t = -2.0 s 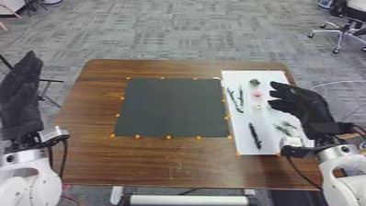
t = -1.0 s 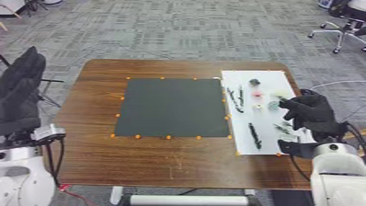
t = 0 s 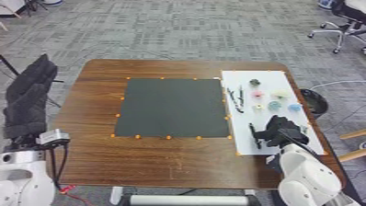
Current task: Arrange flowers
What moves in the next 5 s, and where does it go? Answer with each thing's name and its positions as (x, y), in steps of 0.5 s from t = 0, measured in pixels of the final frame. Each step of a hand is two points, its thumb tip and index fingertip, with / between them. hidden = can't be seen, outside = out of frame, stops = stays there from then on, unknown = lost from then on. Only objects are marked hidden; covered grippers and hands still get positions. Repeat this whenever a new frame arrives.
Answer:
dark green leafy stem: (255, 136) (253, 136) (244, 139) (241, 126) (216, 114) (182, 112) (151, 116) (145, 126) (140, 137) (135, 145) (135, 145)
left robot hand: (40, 85)/(54, 65) (38, 85)/(54, 66) (37, 86)/(53, 67) (34, 85)/(52, 67) (27, 86)/(45, 75) (32, 88)/(50, 77) (46, 92)/(65, 73) (47, 94)/(66, 76) (48, 96)/(67, 79) (49, 97)/(68, 82) (49, 98)/(68, 84)
right robot hand: (253, 135)/(265, 128) (243, 138)/(253, 132) (240, 144)/(246, 140) (238, 132)/(242, 134) (214, 119)/(218, 123) (180, 116)/(184, 119) (149, 120)/(153, 123) (145, 122)/(145, 120) (141, 125)/(138, 117) (137, 129)/(132, 117) (136, 142)/(133, 131)

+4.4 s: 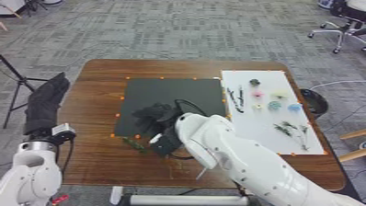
dark green leafy stem: (135, 145) (135, 145) (135, 145) (135, 145) (134, 143) (132, 138) (131, 135) (130, 134) (131, 133) (133, 129) (142, 131)
left robot hand: (49, 97)/(68, 82) (49, 98)/(68, 83) (49, 99)/(68, 85) (51, 100)/(69, 86) (51, 100)/(71, 85) (53, 99)/(73, 83) (50, 99)/(68, 85) (50, 105)/(67, 92) (53, 105)/(71, 93) (55, 104)/(72, 92) (58, 104)/(75, 91)
right robot hand: (137, 126)/(132, 114) (136, 140)/(133, 128) (135, 153)/(133, 142) (133, 160)/(125, 154) (140, 157)/(120, 151) (147, 153)/(121, 141) (147, 149)/(117, 135) (144, 151)/(115, 136) (142, 149)/(114, 138) (143, 141)/(117, 131) (145, 132)/(121, 116)

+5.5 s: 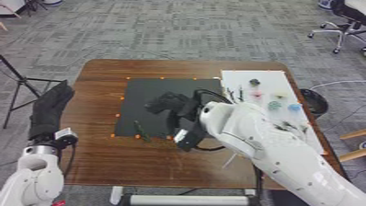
left robot hand: (56, 104)/(74, 91) (54, 104)/(72, 91) (56, 104)/(73, 91) (57, 104)/(74, 91) (54, 106)/(71, 93) (51, 108)/(69, 95) stops
right robot hand: (170, 129)/(145, 108) (180, 146)/(157, 127) (170, 150)/(147, 132) (162, 154)/(139, 137) (160, 158)/(137, 141) (159, 162)/(136, 144) (156, 156)/(133, 138) (153, 150)/(130, 133) (151, 146)/(128, 130) (149, 139)/(127, 122) (148, 131)/(125, 114)

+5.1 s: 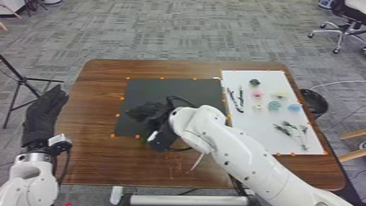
right robot hand: (148, 130)/(125, 113) (164, 140)/(146, 121) (176, 152)/(154, 133) (162, 152)/(141, 134) (156, 147)/(134, 128) (152, 153)/(130, 133) (150, 153)/(129, 133) (150, 149)/(129, 130) (150, 145)/(129, 126) (152, 153)/(130, 135) (153, 155)/(132, 136)

